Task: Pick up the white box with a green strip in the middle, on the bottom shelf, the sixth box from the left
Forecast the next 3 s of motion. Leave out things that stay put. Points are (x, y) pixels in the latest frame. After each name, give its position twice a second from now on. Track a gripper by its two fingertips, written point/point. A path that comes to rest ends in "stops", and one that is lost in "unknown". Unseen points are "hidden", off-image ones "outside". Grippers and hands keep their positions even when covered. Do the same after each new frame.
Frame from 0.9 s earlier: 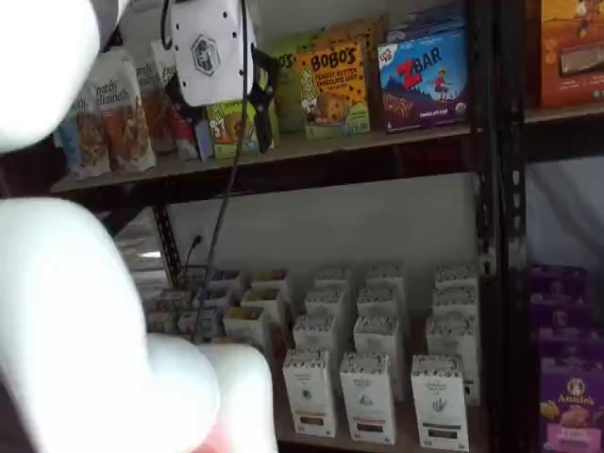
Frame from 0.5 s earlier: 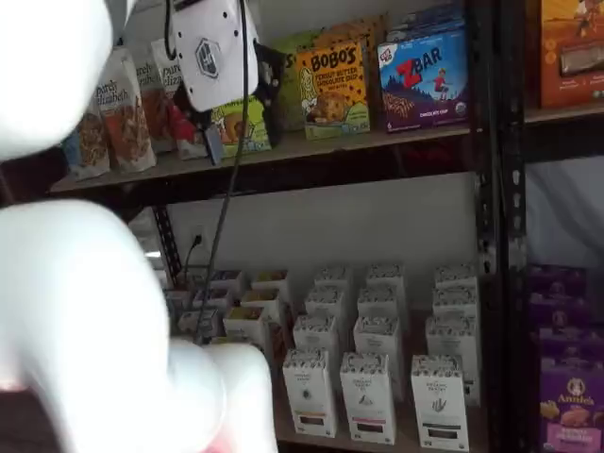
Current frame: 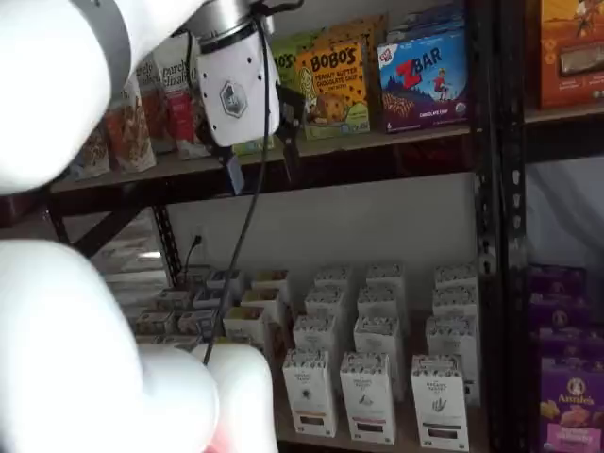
gripper: (240, 182)/(293, 170) (266, 237)/(316, 230) (293, 290)/(341, 287) (319, 342)/(365, 342) (342, 369)/(386, 369) (355, 379)/(397, 379) (360, 376)/(400, 375)

